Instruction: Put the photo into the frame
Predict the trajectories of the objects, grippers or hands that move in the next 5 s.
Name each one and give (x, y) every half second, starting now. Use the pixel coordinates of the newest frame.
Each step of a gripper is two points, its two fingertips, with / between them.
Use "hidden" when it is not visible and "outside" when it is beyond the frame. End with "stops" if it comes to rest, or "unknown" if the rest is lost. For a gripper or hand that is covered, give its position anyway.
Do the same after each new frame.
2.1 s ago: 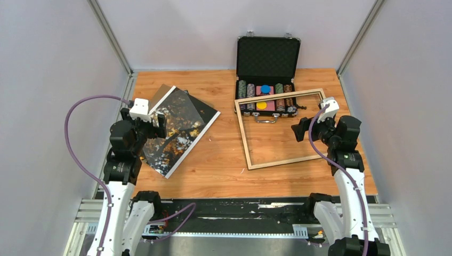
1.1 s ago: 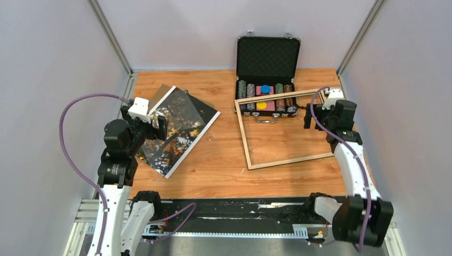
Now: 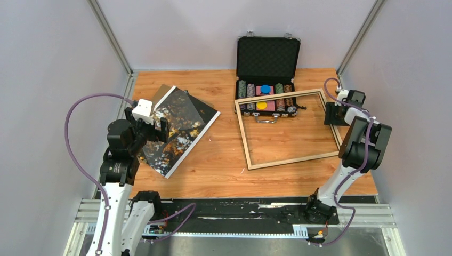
wooden picture frame: (287, 127) (285, 120) (285, 123) (275, 124) (267, 128) (262, 130) (258, 131) stops
robot's left gripper: (148, 116)/(170, 122) (149, 116)/(170, 122) (150, 117)/(171, 122) (151, 117)/(171, 123) (152, 117)/(172, 122) (151, 117)/(171, 122) (151, 116)/(171, 121) (150, 116)/(170, 121) (148, 113)/(169, 118) (149, 109)/(169, 116) (137, 126)/(157, 129)
robot's right gripper: (326, 122)/(337, 123) (327, 115)/(330, 115) (321, 102)/(324, 101) (298, 91)/(299, 88) (278, 90)/(279, 87) (259, 92)/(259, 88) (258, 91)/(258, 85) (259, 88)/(261, 74) (259, 87)/(266, 70) (249, 96)/(253, 84) (204, 126)/(213, 116)

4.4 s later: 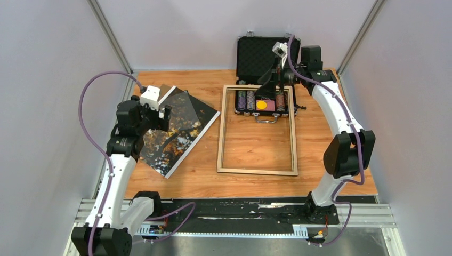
clear plastic sheet: (168, 123) (168, 123) (168, 123) (168, 123) (168, 123) (169, 123) (171, 124) (172, 124) (173, 123) (175, 122) (177, 122)
robot's left gripper: (149, 109)/(169, 115) (140, 124)/(160, 127) (131, 137)/(150, 136) (132, 143)/(150, 139) (136, 149)/(153, 145) (138, 148)/(154, 144) (138, 148)/(154, 144) (140, 147)/(156, 143) (145, 145)/(160, 141) (148, 144)/(162, 141) (149, 143)/(163, 141)
robot's right gripper: (253, 94)/(257, 82) (208, 123)/(215, 112) (196, 133)/(208, 126) (197, 134)/(209, 128) (197, 138)/(209, 133) (195, 142)/(205, 139) (197, 139)/(203, 139) (197, 135)/(200, 137) (196, 134)/(199, 137) (194, 131)/(196, 132) (199, 129)/(199, 129)

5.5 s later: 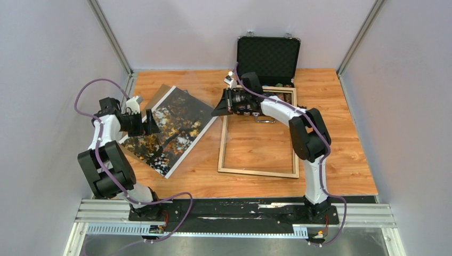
clear plastic sheet: (191, 114) (200, 110) (203, 110) (205, 112) (204, 114) (206, 113) (211, 110) (216, 105) (217, 102) (220, 101) (222, 100)
robot's left gripper: (147, 133)/(161, 132) (154, 134)/(166, 129) (165, 137)/(176, 131) (174, 135)/(185, 129) (177, 134)/(187, 128) (177, 134)/(188, 129) (175, 127)/(187, 124) (180, 118)/(189, 115) (189, 113)/(195, 109) (195, 109)/(198, 104) (195, 103)/(196, 99)
robot's right gripper: (211, 115)/(212, 115) (222, 109)/(222, 109) (224, 107)/(225, 107) (226, 110)/(226, 111) (224, 116)/(226, 117) (224, 112)/(224, 112) (236, 104)/(236, 104) (238, 97)/(238, 97) (239, 93)/(239, 94) (242, 94)/(242, 95) (246, 97)/(246, 97)

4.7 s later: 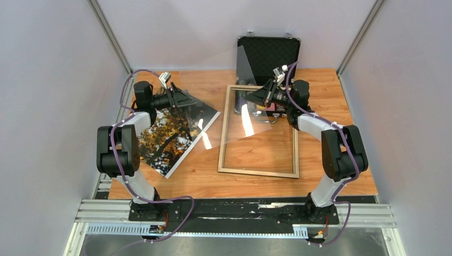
clear plastic sheet: (222, 101) (222, 100) (221, 98) (222, 98) (222, 98) (223, 98) (225, 107) (238, 112) (251, 117) (258, 121) (260, 122)
robot's left gripper: (195, 106)/(197, 102) (198, 103)/(198, 99) (203, 104)/(203, 102) (202, 107)/(203, 106) (203, 105)/(203, 105) (204, 104)/(204, 104) (208, 108)/(208, 108) (221, 113)/(221, 113) (233, 117)/(233, 117) (241, 122)/(241, 122) (243, 122)/(243, 122)
robot's right gripper: (244, 96)/(244, 96) (246, 98)/(246, 98) (247, 99)/(247, 99) (250, 98)/(250, 98) (249, 98)/(249, 99) (249, 98)/(252, 101) (268, 88)/(276, 92) (297, 89)/(308, 92) (300, 105)/(311, 108) (301, 110)/(311, 114) (302, 113)/(312, 117)

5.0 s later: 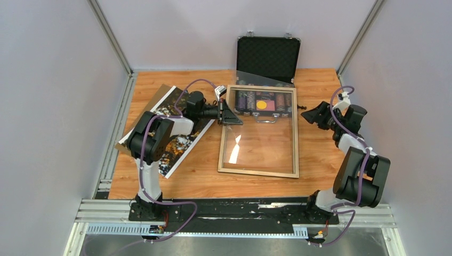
robot's right gripper: (302, 113)/(312, 117) (301, 115)/(310, 119) (298, 119)/(304, 123) (297, 121)/(301, 123) (296, 122)/(300, 124) stops

